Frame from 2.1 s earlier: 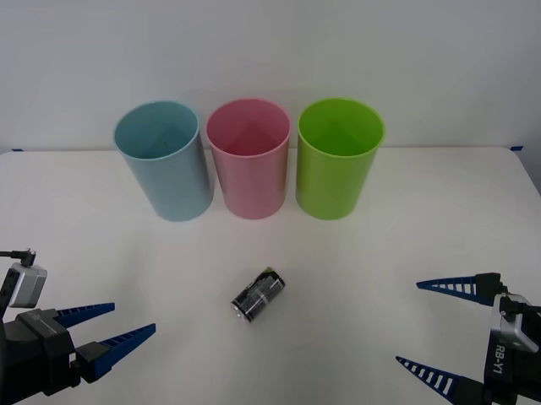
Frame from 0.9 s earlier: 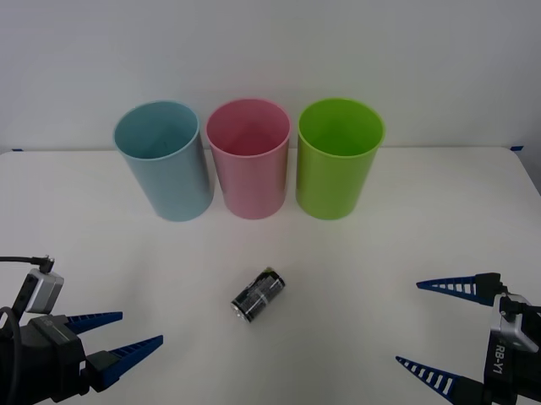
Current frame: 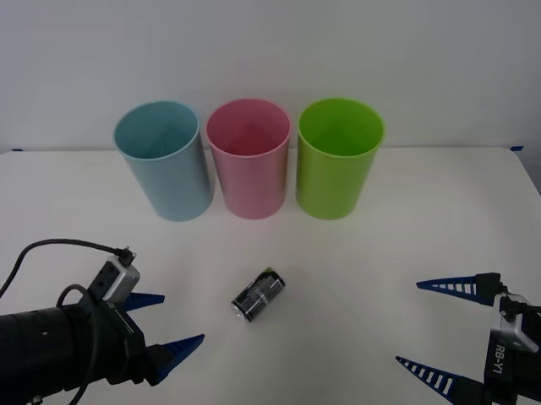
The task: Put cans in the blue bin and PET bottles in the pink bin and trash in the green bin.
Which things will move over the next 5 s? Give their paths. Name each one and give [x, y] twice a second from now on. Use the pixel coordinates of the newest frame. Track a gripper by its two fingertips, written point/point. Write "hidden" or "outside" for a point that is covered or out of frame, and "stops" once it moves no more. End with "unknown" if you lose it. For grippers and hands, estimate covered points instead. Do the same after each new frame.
robot's left gripper: [199, 339]/[162, 303] [203, 340]/[167, 297] [211, 351]/[180, 302] [234, 323]/[202, 281] [250, 316]/[217, 279] [272, 313]/[238, 278] [270, 308]/[236, 273] [276, 312]/[241, 279] [281, 308]/[246, 275] [276, 303]/[247, 276] [262, 294]/[258, 290]

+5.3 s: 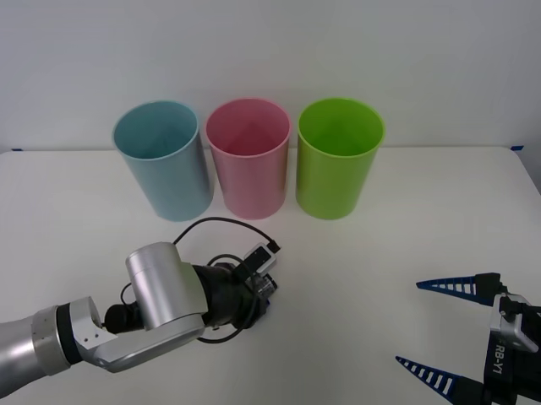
black Pepsi can: [252, 295] [248, 285] [230, 280] [209, 275] [179, 233] [156, 174] [135, 112] [137, 93] [139, 91] [143, 101] [154, 124]
robot's left gripper: [261, 295]/[258, 291] [264, 283]/[260, 280] [241, 273]/[237, 270] [224, 270]/[221, 267] [201, 230]/[197, 227] [176, 168]/[172, 166] [151, 100]/[146, 100] [150, 81]/[145, 80] [151, 81]/[146, 81] [153, 87]/[148, 87] [157, 87]/[144, 86]

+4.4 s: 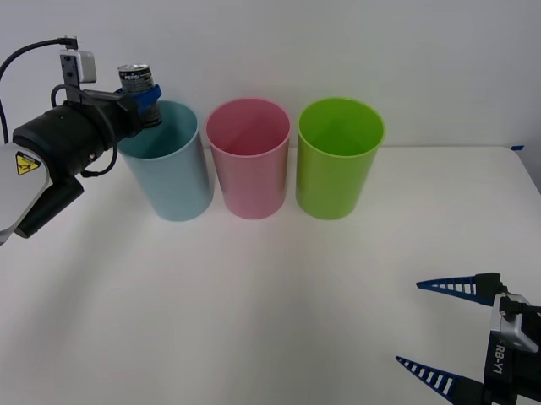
black Pepsi can: [141, 96] [152, 119] [159, 133] hidden hidden hidden hidden hidden hidden hidden hidden
robot's left gripper: [153, 86]/[148, 86] [156, 87]/[145, 86] [171, 86]/[132, 85] [173, 83]/[131, 82] [165, 59]/[125, 60] [124, 78]/[90, 75] [113, 146]/[84, 132] [125, 231]/[94, 206] [131, 297]/[96, 272] [154, 333]/[118, 307] [159, 341]/[123, 313]

